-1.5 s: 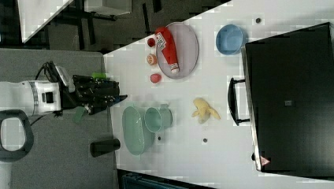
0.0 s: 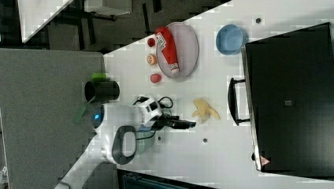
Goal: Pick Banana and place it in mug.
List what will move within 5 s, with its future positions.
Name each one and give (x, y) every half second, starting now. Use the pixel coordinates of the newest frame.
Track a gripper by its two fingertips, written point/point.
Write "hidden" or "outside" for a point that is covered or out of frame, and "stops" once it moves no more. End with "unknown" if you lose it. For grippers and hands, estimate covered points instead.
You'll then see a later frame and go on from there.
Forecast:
peeled yellow toy banana: (204, 110) (204, 110) (204, 110) (193, 108) (174, 104) (157, 115) (136, 122) (121, 126) (134, 121) (145, 119) (151, 120)
black robot gripper: (196, 125)/(189, 122) (203, 121)/(197, 119) (211, 117)/(205, 115) (202, 115)/(197, 113) (182, 112)/(177, 111) (164, 125)/(160, 123) (141, 131)/(137, 128) (125, 134)/(122, 130) (137, 128)/(134, 125) (146, 127)/(138, 119) (138, 127)/(130, 115)

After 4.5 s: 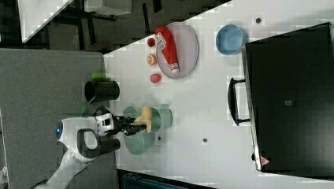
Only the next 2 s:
peeled yellow toy banana: (145, 119) (151, 120) (157, 122) stops
black robot gripper: (147, 127)/(139, 120) (139, 127)/(130, 115) (131, 128)/(122, 112) (128, 137)/(118, 113) (125, 144)/(115, 114)

